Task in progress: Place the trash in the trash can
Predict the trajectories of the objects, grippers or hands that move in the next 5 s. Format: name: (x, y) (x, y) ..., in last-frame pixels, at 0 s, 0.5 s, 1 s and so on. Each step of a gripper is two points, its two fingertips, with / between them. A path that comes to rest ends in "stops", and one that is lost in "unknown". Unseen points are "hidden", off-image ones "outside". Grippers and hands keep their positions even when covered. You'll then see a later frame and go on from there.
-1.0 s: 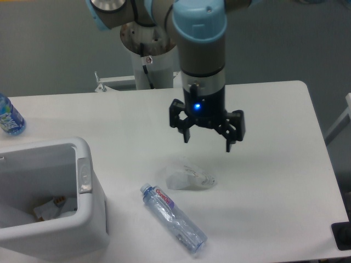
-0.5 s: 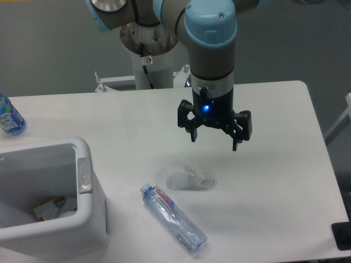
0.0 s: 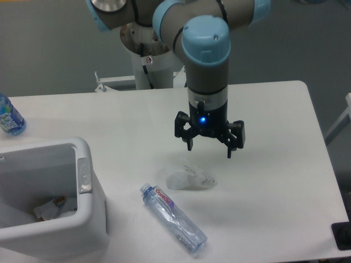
white plastic wrapper: (189, 178) (189, 178) (189, 178) (189, 179) (187, 183) (166, 180) (146, 177) (65, 181) (45, 194) (58, 203) (58, 203)
black two-finger gripper: (190, 150)/(229, 158) (187, 154)/(216, 175) (187, 167)/(205, 188) (188, 172)/(199, 185) (188, 175)/(192, 179) (171, 169)/(175, 171) (154, 162)/(158, 163) (63, 153)/(82, 160) (17, 149)/(58, 163) (75, 182)/(127, 187) (158, 222)/(196, 213)

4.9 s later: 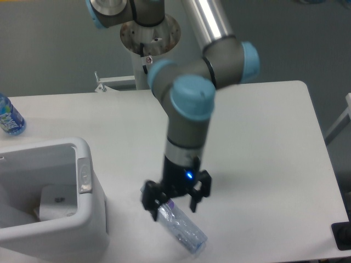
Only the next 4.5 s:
clear plastic bottle with red label: (174, 219) (174, 219) (174, 219) (175, 218) (180, 212) (185, 211) (186, 211) (104, 206) (70, 201) (64, 200)
black two-finger gripper: (155, 220)/(194, 212) (182, 239)/(214, 226) (182, 246)/(213, 232) (180, 248)/(208, 235) (185, 246)/(205, 237) (190, 245)/(209, 236) (186, 245)/(215, 236) (84, 225)/(122, 227) (26, 215)/(63, 222) (26, 203)/(81, 212)

